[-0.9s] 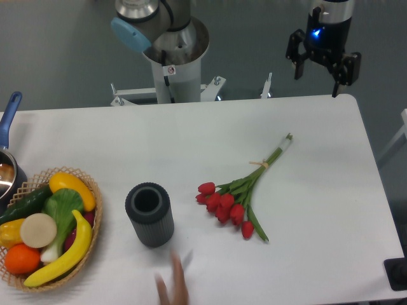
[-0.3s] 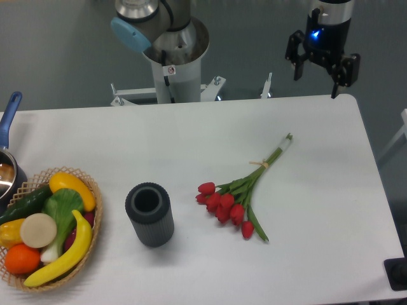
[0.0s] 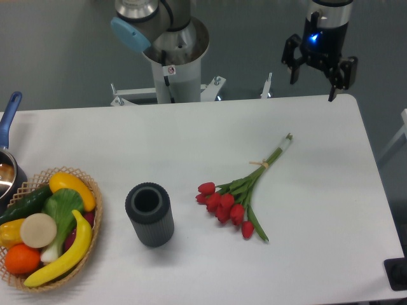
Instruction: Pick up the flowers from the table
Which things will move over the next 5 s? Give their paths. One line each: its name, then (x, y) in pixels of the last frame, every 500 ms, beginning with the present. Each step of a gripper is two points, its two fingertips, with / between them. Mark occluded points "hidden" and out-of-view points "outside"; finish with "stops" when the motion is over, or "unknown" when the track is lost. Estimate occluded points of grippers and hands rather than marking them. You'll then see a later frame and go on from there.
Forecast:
gripper: (330, 98)/(295, 82) (317, 114)/(280, 101) (291, 141)/(256, 125) (273, 166)/(241, 149) (272, 179)/(245, 158) (270, 186)/(244, 165) (267, 188)/(241, 167) (261, 190)/(235, 171) (258, 193)/(232, 173) (256, 195)/(230, 175) (251, 192)/(233, 178)

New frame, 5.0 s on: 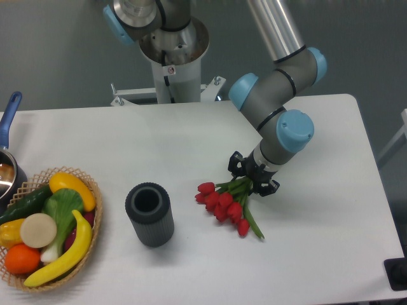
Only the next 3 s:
bouquet of red tulips: (239, 190) (239, 190) (241, 189) (247, 181) (253, 167) (262, 153) (270, 145)
gripper: (251, 192)/(233, 178) (249, 190)/(236, 181) (250, 190)/(238, 182) (258, 183)/(246, 175) (266, 172)/(250, 164) (278, 156)/(259, 148) (282, 155)/(264, 147)

